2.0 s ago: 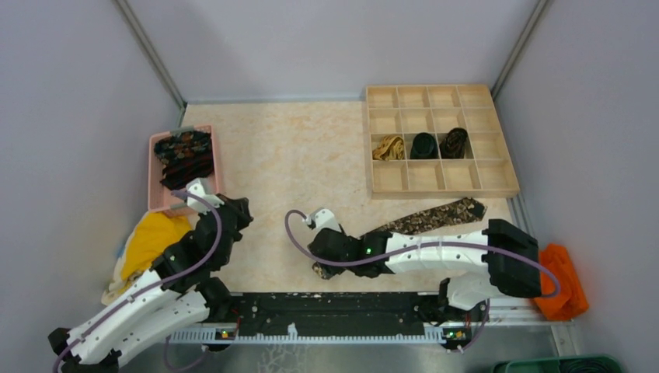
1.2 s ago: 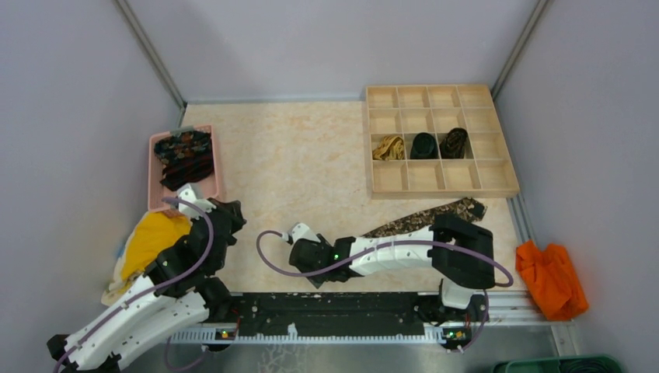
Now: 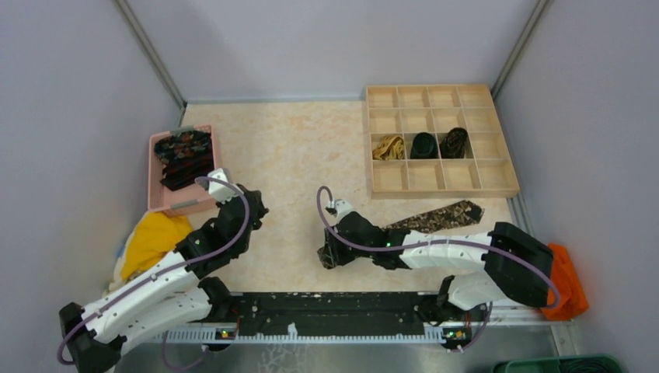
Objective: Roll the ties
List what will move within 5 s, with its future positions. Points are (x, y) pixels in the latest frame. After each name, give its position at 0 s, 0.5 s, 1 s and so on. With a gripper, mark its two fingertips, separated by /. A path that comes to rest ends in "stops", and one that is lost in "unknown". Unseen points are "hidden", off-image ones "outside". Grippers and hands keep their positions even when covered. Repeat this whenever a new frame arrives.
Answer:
robot's left gripper: (258, 192)/(258, 192) (273, 186)/(273, 186) (288, 186)/(288, 186) (296, 190)/(296, 190) (309, 203)/(309, 203) (330, 226)/(330, 226) (340, 236)/(340, 236) (341, 247)/(341, 247) (341, 250)/(341, 250) (305, 222)/(305, 222) (259, 210)/(259, 210)
robot's right gripper: (321, 257)/(326, 255) (327, 265)/(330, 265) (334, 261)/(337, 261) (339, 258)/(348, 257) (350, 256)/(360, 254) (347, 254)/(351, 252) (355, 279)/(355, 279) (345, 274)/(345, 274) (337, 269)/(337, 269) (347, 262)/(351, 260) (326, 263)/(342, 252)

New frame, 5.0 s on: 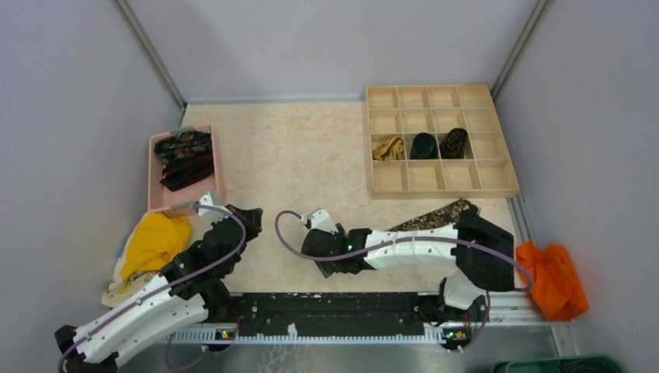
brown floral tie: (407, 231) (402, 233) (397, 235) (392, 238) (393, 238) stops
robot's left gripper: (260, 209)/(260, 209) (257, 213)/(257, 213) (259, 212)/(259, 212) (263, 207)/(263, 207) (278, 203)/(278, 203) (294, 202)/(294, 202) (304, 202)/(304, 202) (322, 209)/(322, 209) (335, 227)/(335, 227) (346, 236)/(346, 236) (351, 251)/(351, 251)
robot's right gripper: (326, 263)/(342, 252) (336, 264)/(351, 253) (342, 259)/(347, 256) (321, 261)/(326, 259) (328, 268)/(331, 268) (339, 262)/(342, 262) (346, 258)/(357, 256) (356, 258)/(367, 256) (357, 270)/(358, 270) (352, 274)/(352, 274) (348, 269)/(349, 269)

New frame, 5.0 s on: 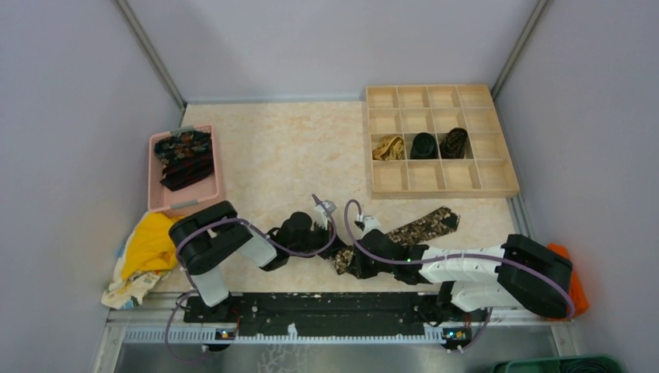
robot's left gripper: (351, 250)/(351, 250) (312, 219)/(312, 219) (272, 211)/(272, 211) (267, 214)/(267, 214) (267, 213)/(267, 213) (309, 207)/(309, 207) (354, 226)/(354, 226) (355, 250)/(355, 250) (348, 237)/(348, 237) (316, 211)/(316, 211) (351, 220)/(351, 220)
robot's right gripper: (348, 269)/(349, 269) (356, 265)/(357, 265) (330, 269)/(347, 256) (341, 267)/(355, 257) (345, 261)/(356, 254) (347, 262)/(363, 255) (375, 277)/(376, 277) (357, 266)/(357, 266) (366, 266)/(366, 266) (380, 260)/(381, 260) (403, 259)/(403, 259)

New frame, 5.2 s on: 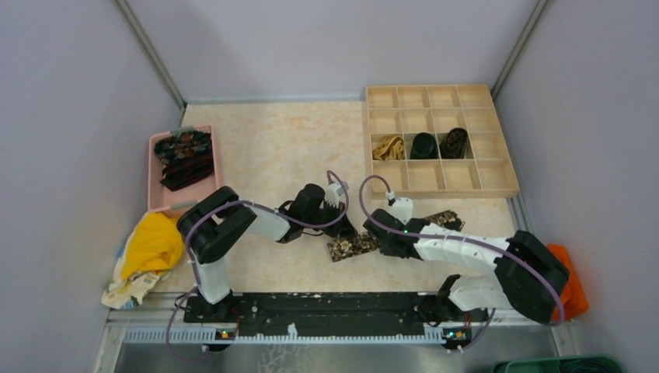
brown floral tie: (397, 233) (385, 228) (377, 224) (376, 225) (376, 226) (376, 226) (376, 226) (377, 225) (378, 223) (371, 235) (370, 240)
robot's left gripper: (356, 232)/(356, 232) (345, 237)/(345, 237) (328, 231)/(328, 231) (332, 245)/(332, 245) (318, 234)/(318, 234) (256, 204)/(256, 204) (224, 218)/(224, 218) (222, 217)/(222, 217) (226, 213)/(226, 213) (235, 205)/(235, 205) (260, 196)/(260, 196)
robot's right gripper: (391, 247)/(392, 247) (374, 235)/(374, 235) (363, 267)/(363, 267) (338, 271)/(338, 271) (351, 271)/(351, 271) (331, 258)/(345, 247) (321, 265)/(333, 248) (324, 268)/(337, 250) (330, 256)/(339, 246) (323, 259)/(329, 254) (315, 271)/(320, 269)

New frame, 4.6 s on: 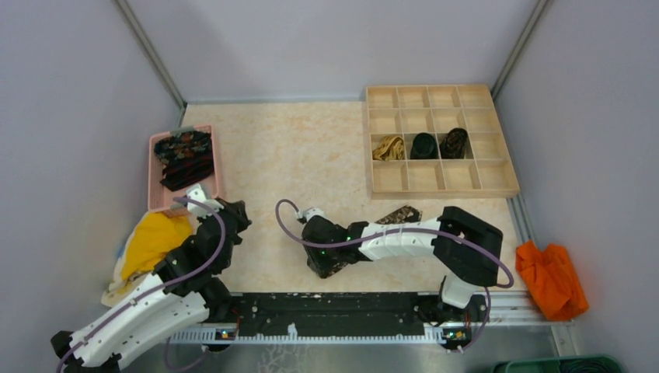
brown floral tie: (369, 238) (370, 241) (383, 238) (385, 238) stops
robot's left gripper: (242, 202)/(242, 202) (270, 195)/(270, 195) (293, 198)/(293, 198) (302, 197)/(302, 197) (306, 199)/(306, 199) (337, 222)/(337, 222) (356, 242)/(356, 242) (360, 251)/(360, 251) (325, 221)/(325, 221) (265, 197)/(265, 197) (254, 203)/(254, 203)
robot's right gripper: (313, 266)/(320, 262) (320, 271)/(325, 270) (337, 262)/(343, 262) (342, 257)/(356, 256) (358, 253)/(373, 252) (367, 248)/(381, 246) (375, 277)/(376, 277) (359, 271)/(360, 271) (372, 266)/(372, 266) (343, 262)/(359, 251) (339, 267)/(355, 251)

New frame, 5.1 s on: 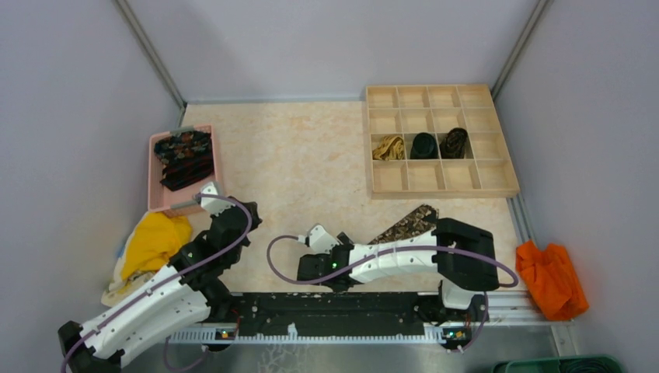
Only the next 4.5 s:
brown floral tie: (389, 239) (395, 237) (383, 238) (373, 238) (366, 238) (362, 236) (364, 236) (367, 235) (371, 234) (373, 234)
robot's left gripper: (254, 203)/(254, 203) (256, 202)/(256, 202) (259, 199)/(259, 199) (263, 193)/(263, 193) (276, 192)/(276, 192) (286, 192)/(286, 192) (293, 191)/(293, 191) (305, 197)/(305, 197) (319, 203)/(319, 203) (334, 211)/(334, 211)
robot's right gripper: (341, 269)/(358, 254) (358, 263)/(376, 250) (364, 252)/(373, 248) (323, 264)/(330, 261) (332, 258)/(337, 258) (336, 249)/(343, 248) (341, 246)/(350, 246) (346, 240)/(362, 237) (364, 233)/(380, 230) (371, 224)/(383, 221)

